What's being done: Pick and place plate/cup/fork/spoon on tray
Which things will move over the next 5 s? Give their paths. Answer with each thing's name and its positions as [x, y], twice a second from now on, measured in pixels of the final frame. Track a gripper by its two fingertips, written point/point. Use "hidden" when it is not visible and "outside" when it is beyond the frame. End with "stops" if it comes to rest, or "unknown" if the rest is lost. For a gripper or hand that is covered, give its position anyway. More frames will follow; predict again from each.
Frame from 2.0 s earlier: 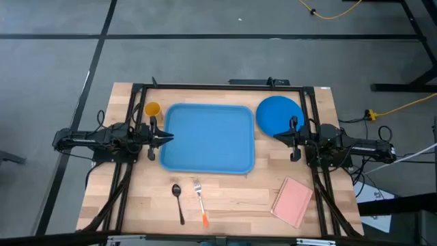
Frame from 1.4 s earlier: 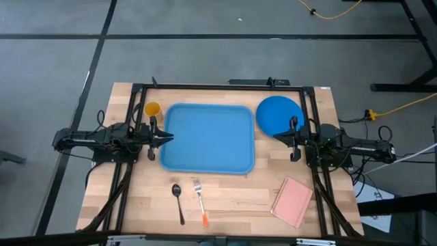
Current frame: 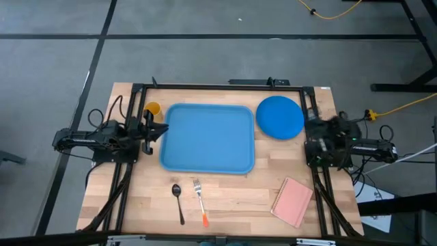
yellow cup: [154, 113] [154, 113] [154, 113] [154, 113] [154, 113] [154, 113] [154, 113] [154, 113] [154, 113] hidden [176, 114]
robot's left gripper: [168, 125]/[168, 127] [163, 110]/[164, 111] [153, 96]/[155, 97] [161, 86]/[163, 88] [157, 96]/[159, 97] [152, 107]/[155, 110] [155, 113]/[158, 116] [158, 115]/[161, 118] [159, 107]/[159, 107] [180, 113]/[180, 113] [181, 119]/[182, 120]
robot's right gripper: [309, 121]/[309, 121] [281, 91]/[281, 91] [276, 91]/[276, 91] [268, 101]/[268, 101] [270, 104]/[270, 104] [272, 106]/[272, 106] stops

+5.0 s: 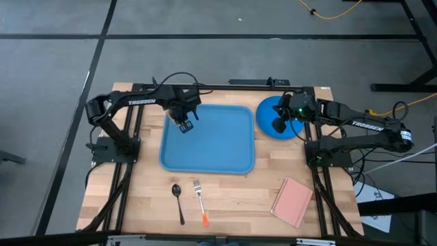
round blue plate: [280, 118] [280, 118] [280, 118] [280, 118] [280, 118] [280, 118] [280, 117] [281, 116] [282, 114] [258, 108] [245, 120]
robot's left gripper: [181, 119]/[182, 120] [180, 107]/[182, 110] [160, 109]/[161, 112] [151, 114]/[153, 116] [155, 113]/[157, 115] stops
robot's right gripper: [273, 108]/[273, 108] [274, 109]/[274, 109] [276, 117]/[276, 117] [266, 111]/[266, 111] [265, 117]/[266, 115] [268, 132]/[270, 127] [272, 138]/[275, 133] [274, 137]/[277, 132] [276, 132]/[276, 132] [257, 124]/[257, 124] [236, 150]/[236, 150]

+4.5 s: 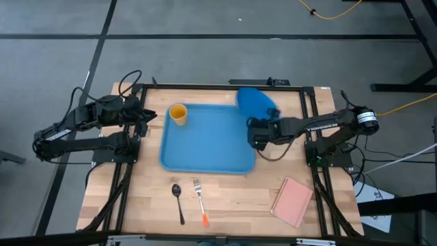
round blue plate: [258, 108] [245, 120] [233, 131] [225, 138] stops
robot's left gripper: [156, 112]/[157, 115] [156, 113]/[157, 115] [156, 113]/[157, 115] [156, 113]/[157, 115] [156, 112]/[157, 115] [156, 113]/[157, 115] [157, 119]/[159, 121] [159, 127]/[159, 129] [159, 133]/[160, 134] [169, 169]/[167, 170] [136, 223]/[131, 224]
robot's right gripper: [257, 124]/[257, 124] [236, 150]/[236, 150] [235, 156]/[235, 154] [237, 156]/[236, 154] [236, 158]/[235, 153] [258, 141]/[260, 136] [280, 160]/[283, 156] [254, 172]/[257, 167] [230, 201]/[231, 196] [231, 229]/[232, 223] [225, 226]/[226, 220]

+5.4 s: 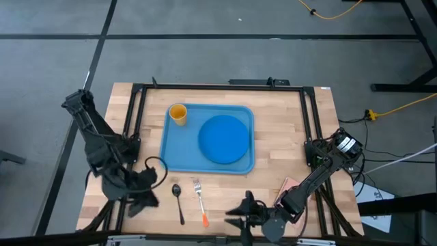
black spoon: [178, 203] [178, 203] [178, 203] [178, 203] [178, 203] [178, 203] hidden hidden [171, 202] hidden [180, 150]
robot's left gripper: [159, 203]/[158, 206] [171, 191]/[172, 193] [177, 206]/[179, 207] [179, 205]/[181, 205] [180, 203]/[182, 204] [177, 202]/[180, 202] [172, 202]/[175, 204] [171, 201]/[174, 202] [173, 201]/[173, 201] [171, 176]/[171, 176] [182, 149]/[182, 149]
robot's right gripper: [223, 218]/[224, 212] [217, 197]/[219, 193] [227, 189]/[230, 185] [228, 189]/[230, 185] [228, 188]/[230, 185] [228, 189]/[230, 185] [228, 189]/[230, 185] [228, 189]/[230, 185] [228, 189]/[230, 185] [227, 189]/[230, 186] [228, 194]/[231, 190]

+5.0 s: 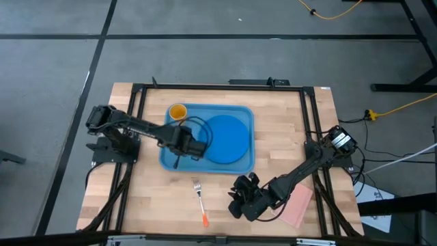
robot's left gripper: [182, 149]/[182, 149] [179, 148]/[180, 148] [179, 144]/[180, 144] [179, 146]/[181, 146] [188, 178]/[189, 180] [169, 208]/[168, 211] [154, 224]/[151, 226] [153, 199]/[151, 200] [158, 178]/[155, 180] [161, 157]/[160, 160] [168, 150]/[167, 152]

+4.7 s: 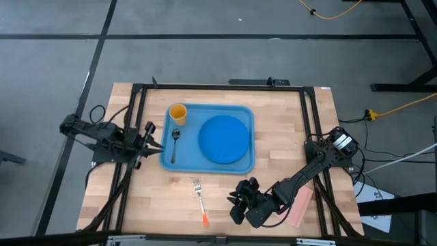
robot's left gripper: [164, 148]/[163, 151] [170, 147]/[169, 149] [174, 137]/[174, 139] stops
robot's right gripper: [227, 199]/[230, 195] [228, 199]/[230, 196] [228, 200]/[230, 196] [228, 201]/[230, 197] [229, 204]/[231, 200] [216, 184]/[219, 181] [196, 202]/[197, 198] [186, 206]/[188, 202] [199, 199]/[203, 196] stops

